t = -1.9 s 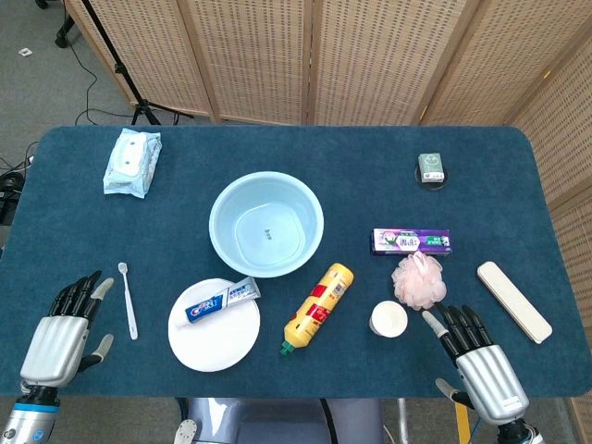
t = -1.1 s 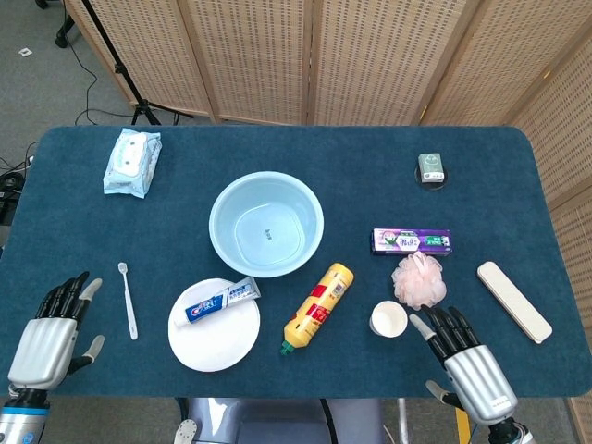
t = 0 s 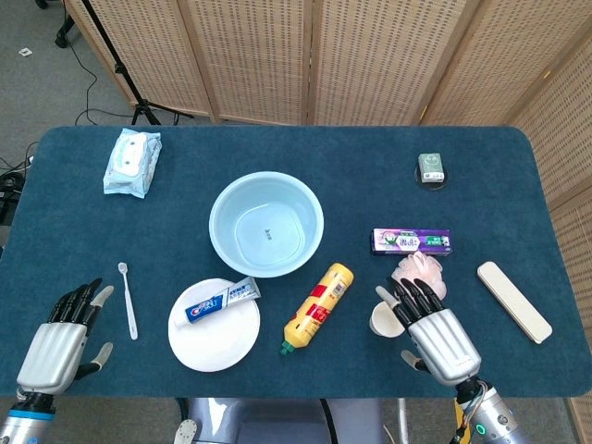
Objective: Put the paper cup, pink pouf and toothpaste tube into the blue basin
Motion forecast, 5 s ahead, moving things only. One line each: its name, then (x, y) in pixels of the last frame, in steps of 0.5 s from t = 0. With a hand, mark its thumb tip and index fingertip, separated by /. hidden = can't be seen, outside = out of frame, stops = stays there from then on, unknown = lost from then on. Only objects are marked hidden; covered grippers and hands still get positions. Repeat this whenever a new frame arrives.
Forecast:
white paper cup: (388, 319) (388, 319) (388, 319) hidden hidden (388, 319) (388, 319) (388, 319) (391, 314) (383, 299) (356, 287)
left robot hand: (111, 344)/(112, 288) (111, 345)/(113, 288) (113, 346)/(117, 290) (114, 348)/(118, 290) (113, 347)/(117, 290) (116, 349)/(121, 292) (118, 351)/(123, 294) (120, 352)/(124, 295) (120, 352)/(124, 295) (121, 352)/(125, 296) (126, 357)/(133, 301)
right robot hand: (403, 353)/(377, 289) (408, 349)/(381, 286) (400, 367)/(364, 307) (386, 362)/(348, 304) (379, 354)/(342, 299) (382, 345)/(347, 293) (387, 341)/(363, 303) (388, 339)/(371, 312) (391, 333)/(374, 304) (384, 318)/(365, 287) (356, 305)/(332, 275)

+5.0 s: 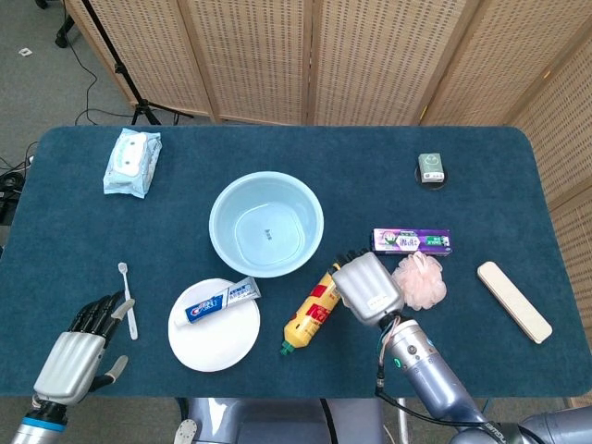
white paper cup: (356, 287) hidden hidden hidden hidden hidden (260, 253) stops
left robot hand: (126, 357)/(133, 301) (130, 361)/(140, 304) (132, 358)/(142, 303) (134, 359)/(143, 304) (134, 359)/(143, 304) (134, 358)/(144, 304) (134, 359)/(144, 304) (136, 361)/(147, 307) (136, 360)/(149, 306) (145, 368)/(162, 316) (148, 370)/(164, 318)
right robot hand: (356, 305)/(332, 275) (330, 282)/(308, 250) (295, 263)/(271, 234) (269, 269)/(246, 246) (260, 269)/(238, 245) (258, 271)/(234, 241) (270, 269)/(243, 222) (315, 269)/(291, 217) (379, 301)/(356, 232) (413, 301)/(397, 232) (413, 297)/(403, 239)

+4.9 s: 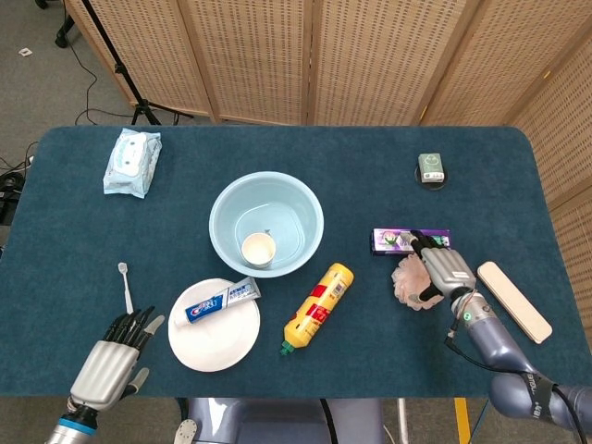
pink bath pouf: (419, 280) (418, 279) (413, 279) (393, 258) (340, 249) (291, 239) (269, 228) (281, 208) stops
left robot hand: (147, 370)/(164, 317) (150, 372)/(166, 319) (148, 370)/(164, 317) (143, 366)/(158, 312) (140, 365)/(153, 309) (141, 365)/(152, 309) (142, 365)/(153, 310) (142, 365)/(154, 310) (139, 363)/(150, 307) (141, 363)/(152, 308) (144, 345)/(153, 290)
right robot hand: (413, 298)/(402, 235) (411, 294)/(404, 253) (405, 284)/(407, 265) (386, 261)/(391, 247) (333, 254)/(337, 239) (295, 256)/(296, 240) (282, 256)/(280, 237) (305, 251)/(297, 218) (361, 277)/(346, 212) (400, 341)/(390, 277) (418, 369)/(413, 307)

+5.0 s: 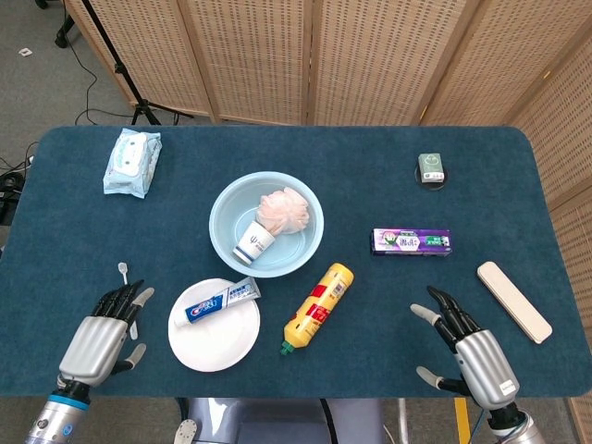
white paper cup: (253, 242) (253, 242) (253, 242) (253, 242) (253, 242) (253, 242) (253, 242) (253, 242) (254, 242) (258, 237) (266, 241)
blue and white toothpaste tube: (220, 302) (220, 302) (220, 302) (220, 302) (220, 302) (221, 302) (222, 301) (222, 298) (213, 284) (212, 273) (225, 275)
left robot hand: (144, 345)/(153, 290) (164, 339)/(175, 296) (201, 335)/(211, 296) (190, 325)/(197, 285) (198, 331)/(204, 293) (198, 330)/(206, 293) (199, 326)/(209, 291) (200, 312)/(210, 285) (196, 297)/(205, 271) (197, 286)/(204, 258) (206, 285)/(215, 260)
right robot hand: (418, 369)/(413, 307) (423, 371)/(419, 308) (431, 368)/(431, 302) (436, 368)/(438, 302) stops

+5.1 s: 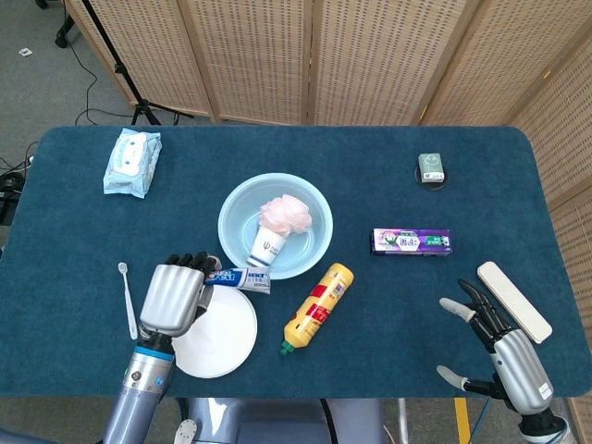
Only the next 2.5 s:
white paper cup: (267, 246) (273, 247) (270, 250) (289, 246) stops
blue and white toothpaste tube: (228, 277) (234, 259) (233, 252) (253, 237) stops
left robot hand: (209, 288)/(218, 263) (215, 271)/(222, 246) (224, 264)/(229, 235) (221, 260)/(227, 206) (174, 278)/(180, 223) (130, 309)/(140, 256)

